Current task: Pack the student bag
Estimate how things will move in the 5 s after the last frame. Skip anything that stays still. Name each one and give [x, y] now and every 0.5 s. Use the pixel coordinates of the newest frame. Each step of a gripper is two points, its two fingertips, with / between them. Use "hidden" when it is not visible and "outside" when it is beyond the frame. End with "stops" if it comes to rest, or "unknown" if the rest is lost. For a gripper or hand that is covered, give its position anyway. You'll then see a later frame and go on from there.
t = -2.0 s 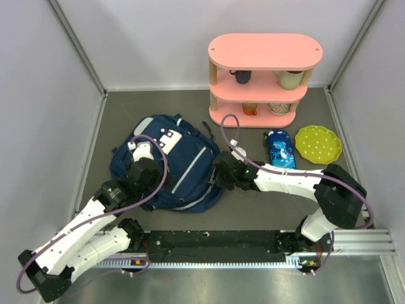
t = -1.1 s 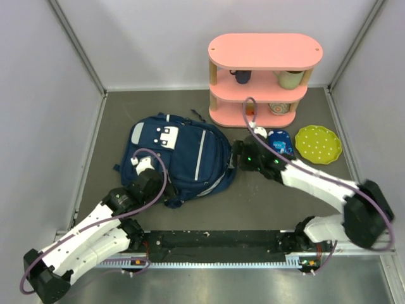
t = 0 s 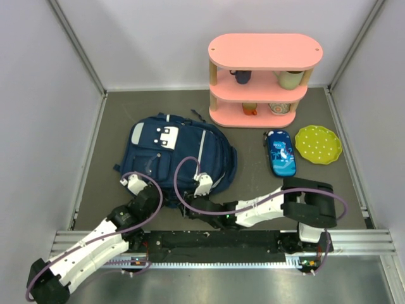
left gripper: [166, 199]/[163, 201] [165, 199]/[162, 201] [164, 199]/[161, 201] [164, 199]/[162, 201] [165, 199]/[162, 201] [163, 195]/[161, 198] [163, 185]/[164, 193] [177, 172]/[181, 191] [221, 180]/[211, 200] [224, 183]/[220, 190] [213, 192]/[209, 196]
right gripper: [180, 196]/[182, 214] [176, 198]/[176, 212] [172, 200]/[170, 209] [178, 202]/[177, 207] [189, 199]/[189, 203] [210, 189]/[210, 192] [223, 182]/[224, 186] [223, 184]/[224, 187] [226, 184]/[227, 187] [227, 183]/[228, 186] [228, 181]/[230, 184]

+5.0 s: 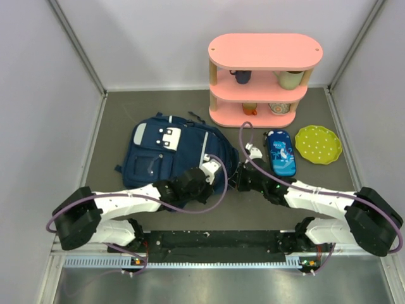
navy blue backpack: [177, 159] [174, 161] [173, 162] [174, 163] [175, 165] [172, 173] [170, 176] stops
left gripper: [211, 193]/[208, 197] [196, 202]/[193, 206] [181, 186]/[192, 203] [207, 182]/[209, 197] [226, 181]/[222, 190] [199, 209]/[196, 214] [193, 203]/[196, 214] [205, 195]/[205, 206] [206, 198]/[204, 205] [199, 203]/[197, 207] [197, 203]/[195, 207]
right gripper: [228, 181]/[230, 184] [230, 168]/[231, 170] [230, 167]/[232, 169] [232, 168]/[233, 171] [233, 169]/[234, 172] [229, 166]/[231, 168] [226, 176]/[234, 183] [224, 191]/[236, 197] [219, 196]/[234, 200] [211, 196]/[228, 200] [209, 195]/[223, 197]

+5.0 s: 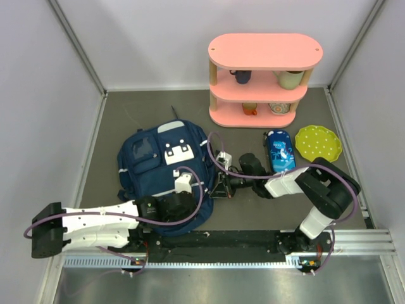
navy blue backpack: [167, 177] [166, 177] [166, 177] [179, 175] [179, 172] [180, 173] [178, 174] stops
left gripper: [197, 203]/[195, 207] [194, 208]/[191, 212] [184, 214]/[182, 218] [186, 215]/[183, 218] [180, 212]/[177, 216] [189, 216]/[186, 220] [185, 216]/[183, 220] [180, 216]/[177, 220] [175, 215]/[173, 219] [177, 215]/[174, 219] [185, 211]/[182, 215]
right gripper: [209, 194]/[222, 197] [216, 184]/[219, 187] [213, 173]/[215, 175] [232, 170]/[235, 174] [240, 171]/[247, 181] [211, 159]/[224, 167] [210, 165]/[224, 170] [210, 171]/[224, 172] [209, 175]/[225, 175] [209, 176]/[222, 178] [209, 180]/[214, 183]

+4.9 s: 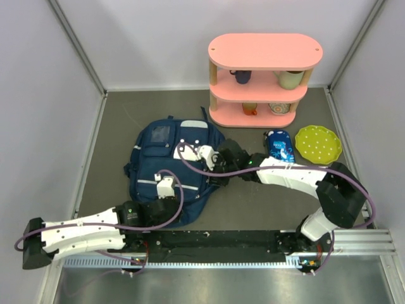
navy blue backpack: [176, 172] [178, 170] [180, 170] [180, 170] [188, 169] [201, 167] [204, 166] stops
left gripper: [181, 212]/[178, 216] [202, 204]/[198, 208] [164, 177]/[175, 198] [161, 176]/[166, 188] [161, 176]/[162, 181] [164, 169]/[165, 173] [168, 155]/[168, 160] [166, 149]/[170, 157] [152, 155]/[167, 173] [146, 160]/[162, 177] [154, 164]/[171, 183]
right gripper: [208, 180]/[214, 183] [213, 180]/[217, 183] [215, 182]/[218, 185] [215, 182]/[218, 185] [217, 190]/[220, 192] [216, 201]/[220, 203] [207, 204]/[211, 208] [195, 204]/[203, 208] [189, 199]/[202, 204] [189, 199]/[202, 204] [209, 173]/[221, 182]

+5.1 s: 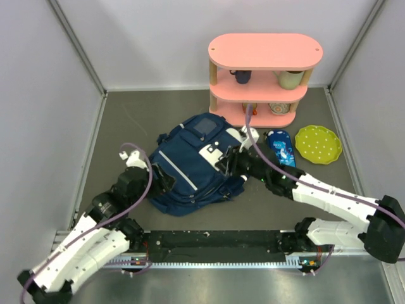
left gripper: [156, 165]/[174, 185] [201, 187]/[201, 198] [210, 188]/[205, 201] [213, 192]/[206, 204] [208, 192]/[201, 202] [205, 194]/[201, 199] [201, 197]/[198, 201] [200, 198]/[197, 201] [200, 198]/[197, 201] [192, 198]/[189, 201] [183, 190]/[179, 194]
right gripper: [215, 165]/[227, 175] [223, 168]/[233, 177] [223, 168]/[233, 177] [223, 168]/[234, 177] [222, 169]/[233, 178] [220, 171]/[231, 180] [216, 187]/[229, 192] [209, 186]/[224, 191] [207, 183]/[213, 186] [217, 169]/[220, 172] [230, 142]/[233, 145]

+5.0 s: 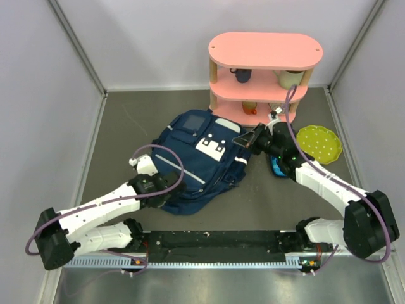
navy blue backpack: [201, 160] [206, 160] [212, 164] [213, 165] [213, 164] [213, 164] [212, 164] [213, 163] [212, 163] [212, 163] [215, 159]
left gripper: [182, 189]/[178, 193] [186, 192]/[183, 196] [205, 197]/[202, 201] [208, 198]/[205, 201] [204, 197]/[201, 201] [203, 197]/[200, 201] [202, 196]/[199, 200] [197, 195]/[194, 198] [201, 196]/[198, 200] [202, 197]/[199, 201] [192, 189]/[190, 193]
right gripper: [232, 140]/[235, 143] [213, 184]/[229, 191] [216, 189]/[231, 197] [215, 193]/[225, 200] [216, 192]/[222, 196] [214, 186]/[223, 195] [212, 187]/[222, 195] [212, 181]/[224, 193] [212, 181]/[221, 189] [213, 183]/[218, 187] [224, 175]/[228, 179]

